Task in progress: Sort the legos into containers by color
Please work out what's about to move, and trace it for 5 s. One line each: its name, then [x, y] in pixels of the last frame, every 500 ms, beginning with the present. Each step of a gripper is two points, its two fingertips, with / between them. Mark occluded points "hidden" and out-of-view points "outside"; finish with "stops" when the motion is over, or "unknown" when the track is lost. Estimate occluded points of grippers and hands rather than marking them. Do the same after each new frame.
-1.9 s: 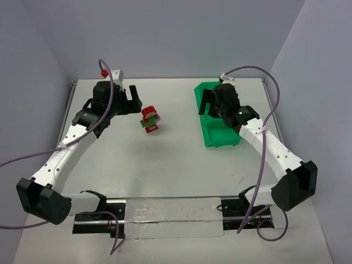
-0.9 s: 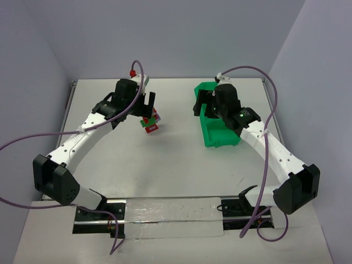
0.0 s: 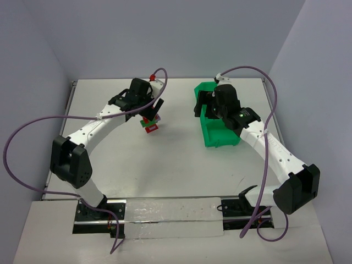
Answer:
red, orange and green lego stack: [149, 113] [149, 113] [150, 112] [146, 104] [140, 106] [140, 108] [139, 111] [139, 111] [139, 111] [137, 107] [129, 111]
green, red and purple lego stack: [150, 120] [150, 120] [151, 118] [153, 110] [150, 111] [150, 114] [148, 118] [148, 119] [147, 119] [147, 115] [135, 117]
red sloped lego: [152, 129] [152, 129] [151, 127] [163, 117] [164, 117] [163, 121] [161, 126] [161, 127] [160, 128] [169, 132] [170, 129]
small purple lego: [152, 127] [152, 127] [151, 125] [162, 114] [161, 115] [161, 118] [158, 123] hidden hidden hidden hidden
small red lego: hidden hidden hidden [159, 113] [157, 114] [157, 117] [155, 121] [155, 122] [155, 122] [163, 128] [164, 123]
robot's left gripper: [141, 106]/[154, 114] [145, 110]/[153, 115] [147, 109]/[153, 112] [141, 102]/[146, 101] [135, 107]/[138, 104] [135, 108]/[139, 106] [134, 111]/[138, 109] [134, 112]/[138, 109] [134, 111]/[138, 109] [133, 107]/[137, 105] [124, 109]/[129, 107]
robot's right gripper: [195, 109]/[214, 110] [196, 110]/[215, 110] [196, 110]/[214, 111] [179, 119]/[195, 113] [181, 116]/[193, 117] [163, 121]/[177, 111] [157, 129]/[165, 113] [154, 131]/[159, 117] [153, 125]/[155, 120] [164, 132]/[167, 126] [164, 127]/[168, 122]

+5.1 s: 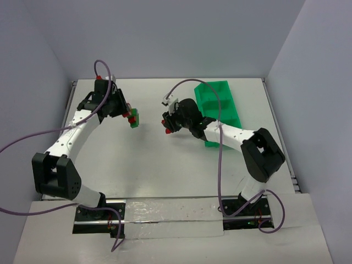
red, orange and green lego stack: [128, 112] [132, 115] [134, 119] [134, 123] [134, 123] [134, 123] [134, 123] [134, 123] [134, 123] [134, 123] hidden
green, red and purple lego stack: [134, 118] [137, 120] [145, 121] stops
red sloped lego: [169, 128] [177, 125] [179, 128] [178, 126] [168, 124] [166, 125] [165, 125] [165, 125] [167, 124] [185, 120] [212, 121]
small purple lego: hidden hidden hidden hidden [167, 119] [166, 119] [166, 119] [169, 117] [186, 108] hidden hidden
small red lego: [164, 123] [173, 118] [176, 121] [175, 118] [166, 115] [166, 115] [166, 115] [170, 113] [186, 104] hidden [242, 94]
robot's left gripper: [123, 111]/[129, 109] [127, 115]/[133, 113] [127, 121]/[138, 113] [118, 106]/[134, 100] [140, 116]/[152, 116] [152, 120]/[162, 122] [156, 121]/[165, 121] [160, 122]/[164, 122] [160, 122]/[164, 122] [176, 117]/[180, 117] [209, 118]/[214, 118]
robot's right gripper: [164, 124]/[169, 120] [173, 120]/[178, 116] [176, 123]/[181, 120] [175, 120]/[181, 117] [164, 116]/[171, 118] [163, 117]/[168, 119] [162, 117]/[168, 119] [164, 116]/[169, 118] [187, 105]/[192, 109] [222, 97]/[228, 100] [239, 96]/[246, 99]

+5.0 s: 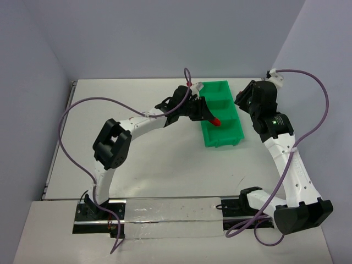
red sloped lego: [215, 121] [217, 136] stops
small purple lego: hidden hidden [214, 113] [185, 127] [182, 123] [179, 122] hidden hidden hidden hidden hidden
small red lego: [242, 94] [244, 96] [215, 108] [184, 122] [181, 118] [178, 117] [176, 114] [174, 113] [174, 114] [174, 116] [178, 115]
robot's left gripper: [209, 118]/[214, 118] [206, 117]/[220, 116] [168, 105]/[180, 102] [160, 119]/[172, 115] [160, 122]/[170, 121] [168, 123]/[179, 125] [166, 117]/[178, 118] [171, 117]/[179, 117] [172, 118]/[177, 118] stops
robot's right gripper: [239, 96]/[246, 99] [241, 98]/[248, 101] [213, 111]/[220, 111] [182, 125]/[188, 124] [178, 119]/[183, 122] [176, 117]/[181, 121] [174, 114]/[177, 119] stops

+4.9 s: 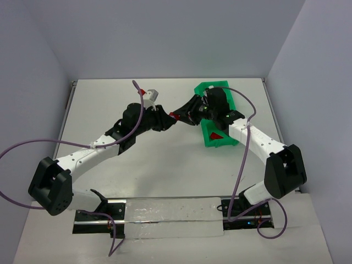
small purple lego: hidden [171, 122] [183, 114] [200, 107] [210, 105] [215, 113] [218, 117] hidden hidden hidden hidden
small red lego: [174, 116] [199, 104] [222, 123] [224, 132] [230, 136] stops
robot's left gripper: [171, 119]/[176, 120] [170, 123]/[174, 124] [183, 114]/[187, 115] [198, 107]/[202, 107] [210, 104]/[214, 104] [211, 109]/[219, 108] [208, 105]/[219, 103] [156, 101]/[172, 98] [126, 125]/[139, 115] [126, 129]/[132, 113] [133, 130]/[135, 114]
robot's right gripper: [174, 113]/[177, 118] [199, 102]/[202, 107] [220, 122]/[226, 125] [220, 129]/[228, 133] [226, 118]/[238, 125] [232, 116]/[244, 123] [229, 117]/[242, 124] [220, 121]/[233, 126] [206, 128]/[219, 130] stops

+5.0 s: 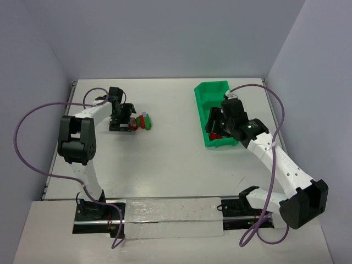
red, orange and green lego stack: [134, 123] [134, 123] [137, 118] [161, 109] [162, 108] [163, 109] [163, 109] [164, 107] [164, 106] [161, 107] [149, 111]
green, red and purple lego stack: [145, 122] [145, 122] [149, 119] [172, 113] [173, 113] [173, 116] [173, 116] [174, 115] [174, 114] [174, 116] [175, 121]
robot's left gripper: [133, 130]/[135, 114] [134, 131]/[135, 118] [136, 124]/[140, 113] [157, 114]/[165, 105] [158, 112]/[167, 104] [159, 113]/[168, 106] [160, 112]/[168, 105] [161, 110]/[169, 104] [162, 110]/[169, 103] [157, 109]/[165, 103] [145, 113]/[154, 106]
robot's right gripper: [206, 128]/[219, 130] [206, 128]/[219, 130] [197, 128]/[209, 128] [171, 128]/[180, 125] [173, 123]/[183, 119] [174, 123]/[183, 117] [174, 121]/[184, 114] [170, 121]/[179, 115] [169, 116]/[173, 113] [171, 119]/[175, 117] [172, 125]/[177, 123]

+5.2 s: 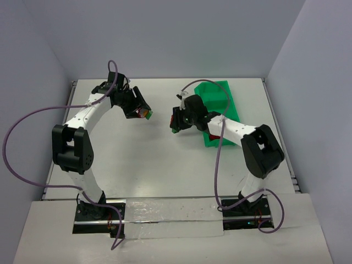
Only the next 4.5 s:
green, red and purple lego stack: [175, 123] [175, 136] stops
red sloped lego: [216, 136] [216, 136] [216, 136] [216, 136] [216, 136] [215, 136] [213, 137] [214, 145] [214, 146] [225, 152]
small purple lego: hidden [218, 117] hidden hidden hidden [218, 117] [216, 118] hidden [211, 125] hidden
small red lego: hidden hidden hidden hidden hidden [230, 136] [228, 136] [228, 141] [228, 142] [235, 148]
green divided bin: [219, 114] [219, 114] [219, 114] [219, 114] [219, 114] [219, 114] [216, 114] [209, 121] [210, 123] [219, 130]
robot's right gripper: [171, 126]/[176, 125] [170, 135]/[180, 132] [171, 116]/[182, 111] [169, 112]/[180, 107] [185, 106]/[197, 106] [195, 100]/[207, 102] [190, 112]/[201, 113] [189, 128]/[199, 127] [195, 119]/[207, 118] [204, 134]/[216, 133]

